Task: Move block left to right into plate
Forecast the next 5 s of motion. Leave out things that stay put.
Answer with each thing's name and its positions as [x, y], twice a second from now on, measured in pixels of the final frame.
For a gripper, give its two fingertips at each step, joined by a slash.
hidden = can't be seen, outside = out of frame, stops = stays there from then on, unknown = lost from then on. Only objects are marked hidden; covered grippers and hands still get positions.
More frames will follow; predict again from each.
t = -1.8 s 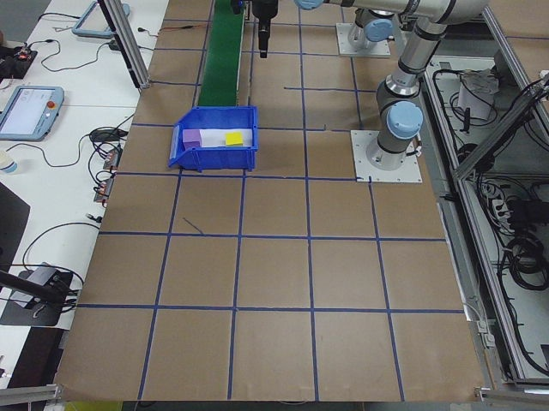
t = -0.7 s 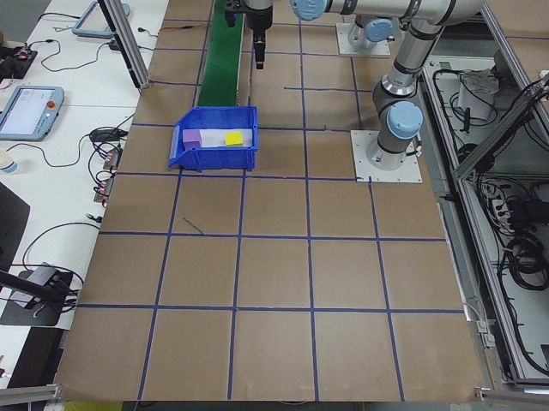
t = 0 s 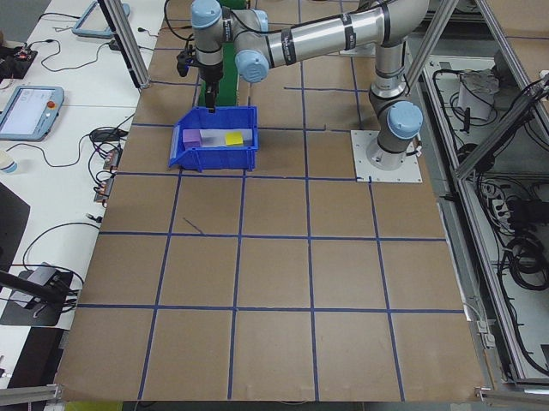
purple block: [192, 139] [192, 139] [192, 139] [192, 139] [197, 126] [203, 113] [209, 102] [216, 93] [222, 86] [223, 81] [223, 77]
robot's left gripper: [213, 111]/[216, 93] [195, 130]/[199, 112] [187, 141]/[192, 124] [189, 149]/[192, 136] [188, 147]/[189, 140] [192, 131]/[194, 124] [208, 100]/[209, 93] [217, 89]/[219, 82] [217, 97]/[222, 82] [215, 91]/[220, 76] [215, 69]/[217, 52]

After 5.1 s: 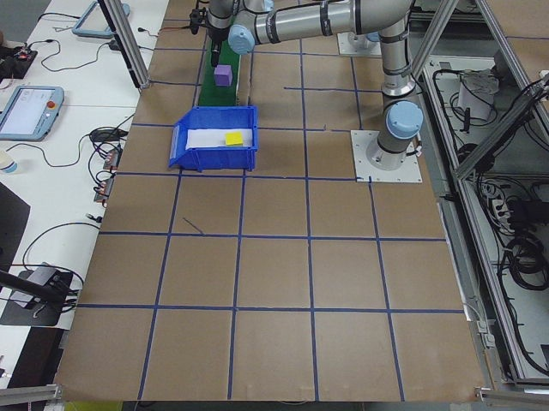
purple block: [223, 75] hidden hidden hidden hidden [226, 51] [226, 46] [226, 43] hidden hidden hidden
yellow block: [234, 140] [234, 140] [234, 140] [234, 140] [234, 140] [231, 137] [220, 126] [213, 111] [216, 86] stops
robot's left gripper: [214, 66]/[217, 48] [210, 80]/[213, 61] [218, 114]/[219, 96] [227, 136]/[227, 120] [229, 146]/[230, 130] [230, 151]/[230, 142] [221, 145]/[222, 136] [200, 117]/[202, 107] [206, 87]/[208, 78] [212, 91]/[216, 78] [213, 92]/[217, 77]
robot's right gripper: outside outside outside outside outside outside outside [227, 2]/[227, 0] [224, 3]/[225, 2] [224, 3]/[227, 3] [228, 2]/[233, 2]

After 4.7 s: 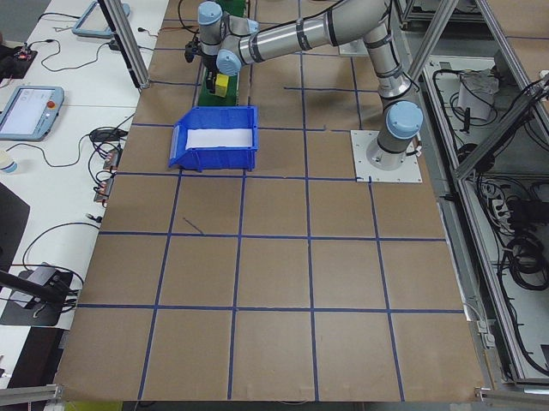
yellow block: [219, 85] [218, 82] [218, 77] [219, 72] [220, 67] [220, 62] [221, 58] [222, 53] [222, 49] [223, 44] [224, 40]
robot's left gripper: [212, 93]/[216, 78] [213, 82]/[217, 66] [228, 48]/[232, 32] [266, 49]/[268, 32] [271, 53]/[272, 35] [258, 59]/[258, 41] stops
robot's right gripper: [226, 2]/[230, 2] [228, 3]/[233, 2] [228, 3]/[233, 3] [228, 4]/[233, 3] [228, 4]/[233, 4] [228, 6]/[233, 5] [228, 7]/[233, 5] [231, 12]/[233, 10] [233, 3]/[234, 1] outside outside

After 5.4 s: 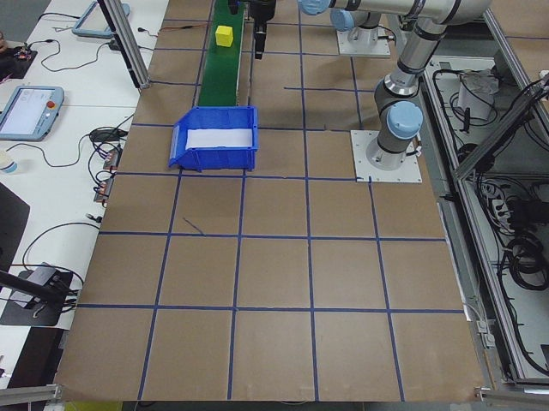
yellow block: [224, 36] [224, 32] [225, 28] [226, 23] [227, 19] [227, 15] [227, 11] [227, 8] [227, 6] hidden hidden
robot's right gripper: outside outside outside outside [223, 0]/outside [222, 2]/[229, 2] [222, 4]/[229, 3] [222, 8]/[229, 6] [229, 11]/[232, 9] outside outside

